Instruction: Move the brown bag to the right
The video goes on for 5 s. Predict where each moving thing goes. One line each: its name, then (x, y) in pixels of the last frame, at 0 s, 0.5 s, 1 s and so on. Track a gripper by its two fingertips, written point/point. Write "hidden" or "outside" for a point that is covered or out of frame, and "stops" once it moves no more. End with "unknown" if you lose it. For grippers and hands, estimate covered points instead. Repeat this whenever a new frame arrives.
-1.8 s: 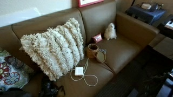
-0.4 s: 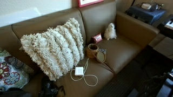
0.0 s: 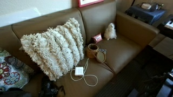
gripper: outside outside outside outside (168, 4)/(164, 17) (131, 12)/(128, 25) (117, 20)/(116, 30) (107, 25)/(110, 33) (103, 27)/(107, 34) (106, 28)/(108, 35) (113, 33)/(114, 39)

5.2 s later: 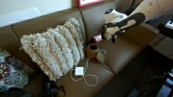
gripper: (113, 37)/(114, 43) (108, 47)/(111, 52) (106, 47)/(109, 52) (103, 46)/(107, 51) (99, 45)/(104, 50) (97, 46)/(102, 51) (98, 47)/(102, 52) (100, 48)/(105, 53) (102, 49)/(106, 53) (104, 49)/(106, 52) (102, 47)/(106, 52)

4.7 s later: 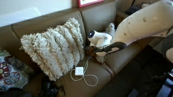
brown woven bag: (97, 53) (96, 53) (96, 52) (96, 52) (96, 51) (96, 50) (99, 47) (105, 40) (114, 35) (124, 36) (130, 40)
gripper: (103, 48)/(106, 52) (100, 46)/(105, 51) (94, 47)/(100, 52) (96, 47)/(100, 50) (99, 48)/(99, 48) (99, 47)/(99, 48) (100, 45)/(100, 46) (108, 35)/(108, 36) (119, 32)/(119, 33) (129, 34)/(129, 35) (135, 39)/(135, 40)

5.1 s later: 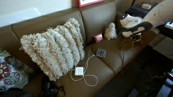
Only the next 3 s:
gripper: (135, 39)/(135, 40) (134, 39)/(133, 42) (136, 31)/(133, 37) (138, 17)/(133, 24) (141, 8)/(135, 17) (143, 9)/(136, 20) (134, 24)/(129, 35)

